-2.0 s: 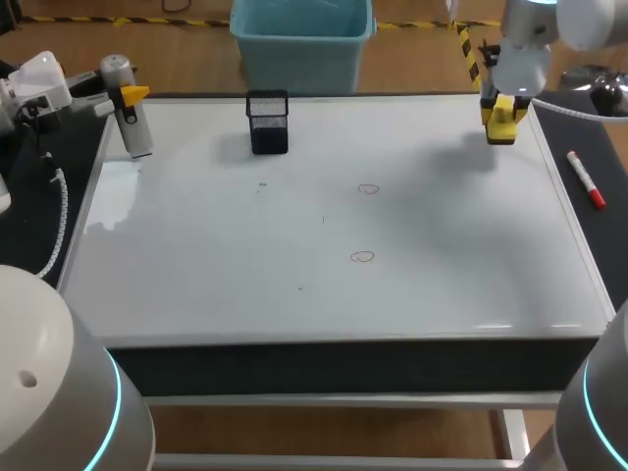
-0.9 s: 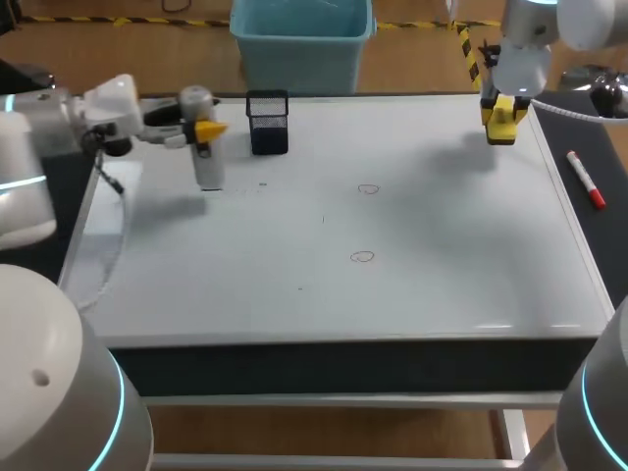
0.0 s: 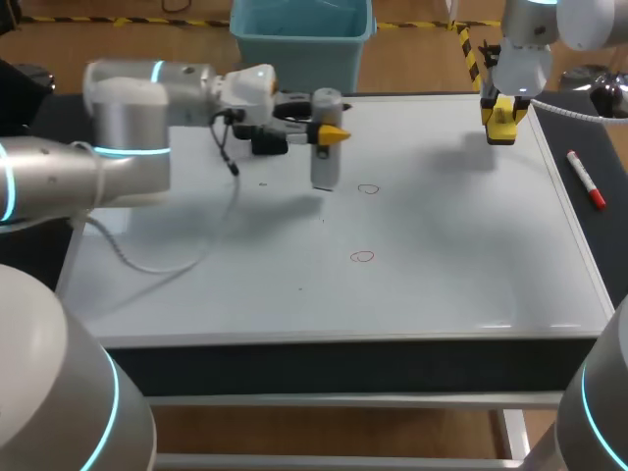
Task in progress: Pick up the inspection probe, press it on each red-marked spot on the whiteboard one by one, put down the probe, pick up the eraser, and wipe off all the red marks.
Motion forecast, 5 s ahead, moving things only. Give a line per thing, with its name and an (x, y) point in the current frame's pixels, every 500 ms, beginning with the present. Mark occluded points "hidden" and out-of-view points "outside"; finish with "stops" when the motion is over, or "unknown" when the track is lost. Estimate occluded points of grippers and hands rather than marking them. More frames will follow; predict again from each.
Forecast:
grey cylindrical inspection probe: (326, 139) (360, 141) (369, 144) (374, 147) (370, 144) (361, 136) (352, 129) (296, 127) (224, 125) (168, 124) (150, 126)
robot's left gripper: (343, 117) (377, 119) (386, 122) (390, 125) (391, 127) (391, 127) (375, 110) (311, 104) (230, 99) (172, 98) (155, 99)

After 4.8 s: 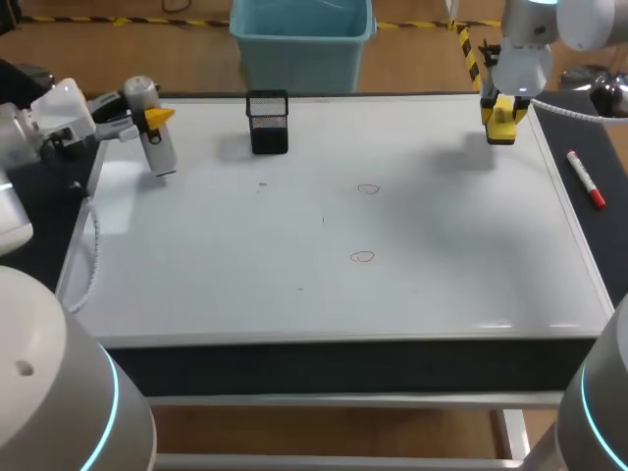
yellow whiteboard eraser: (500, 120) (500, 120) (460, 140) (419, 160) (378, 181) (362, 183) (363, 186) (376, 186) (399, 182) (423, 163) (438, 155)
robot's right gripper: (501, 120) (501, 120) (484, 127) (422, 156) (376, 178) (360, 178) (361, 183) (377, 184) (401, 179) (425, 160) (438, 152)

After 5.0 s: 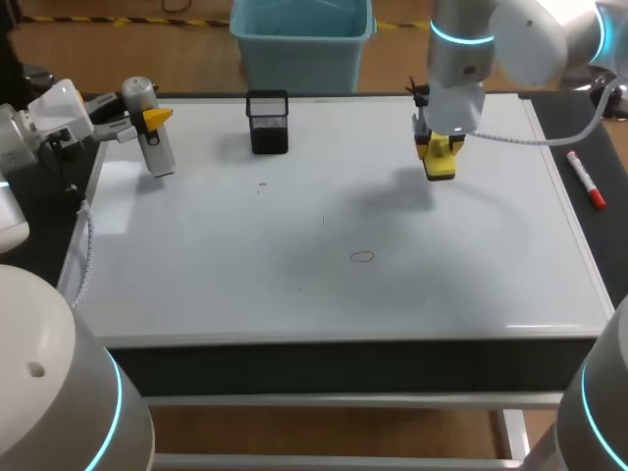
grey cylindrical inspection probe: (149, 127) (149, 127) (149, 127) (149, 127) (149, 126) (164, 126) (233, 144) (301, 167) (348, 194) (359, 204) (366, 211)
yellow whiteboard eraser: (438, 155) (425, 145) (413, 135) (406, 126) stops
robot's left gripper: (155, 99) (155, 99) (155, 99) (155, 99) (155, 99) (170, 96) (243, 119) (316, 142) (372, 174) (384, 188) (385, 191)
robot's right gripper: (438, 152) (437, 149) (413, 134) (406, 123) stops

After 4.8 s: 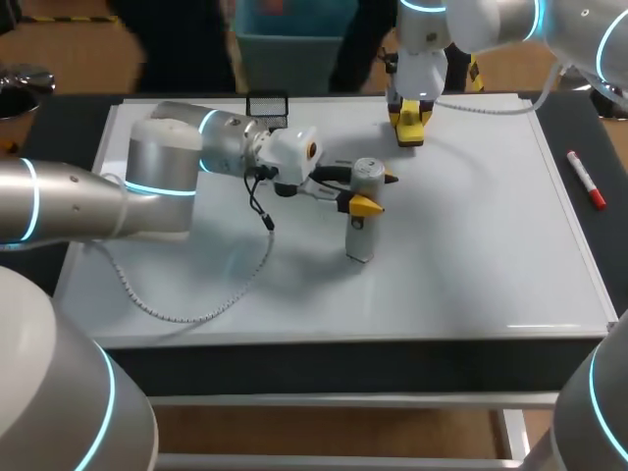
grey cylindrical inspection probe: (365, 210) (366, 212) (368, 213) (369, 215) (362, 204) (325, 178) (269, 153) (227, 139) (202, 126) (187, 114) (182, 111)
robot's left gripper: (384, 190) (386, 194) (387, 196) (388, 197) (385, 191) (345, 155) (281, 129) (239, 117) (208, 99) (198, 91) (192, 87)

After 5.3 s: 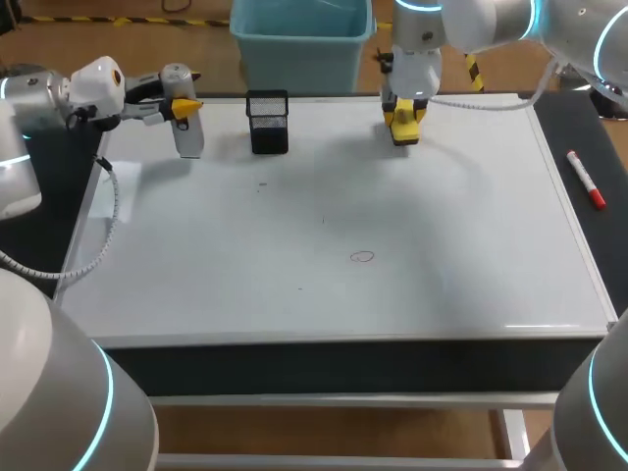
yellow whiteboard eraser: (404, 122) (373, 152) (358, 189) (347, 229) (343, 246) (345, 248) (351, 248) (367, 246) (387, 243) (391, 225) (394, 225)
robot's right gripper: (404, 120) (370, 146) (354, 205) (341, 237) (344, 246) (344, 244) (351, 245) (370, 246) (388, 241) (391, 223) (395, 222)

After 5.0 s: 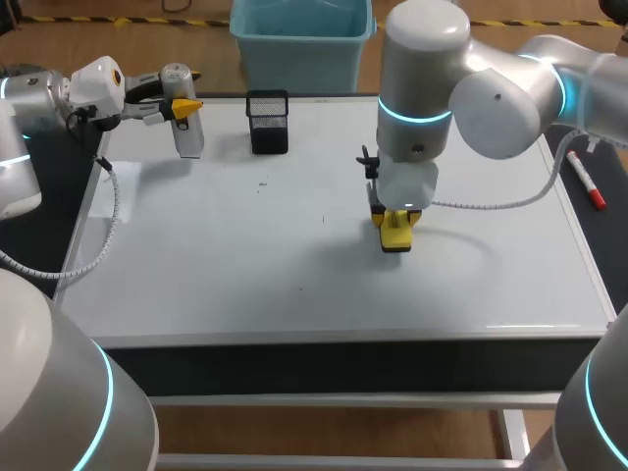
yellow whiteboard eraser: (394, 225) (394, 198) (393, 170) (393, 151) (394, 144) stops
robot's right gripper: (395, 222) (398, 196) (394, 166) (391, 143) (393, 136) (396, 138) (406, 132) (446, 125) (469, 108) (492, 102) (504, 106)

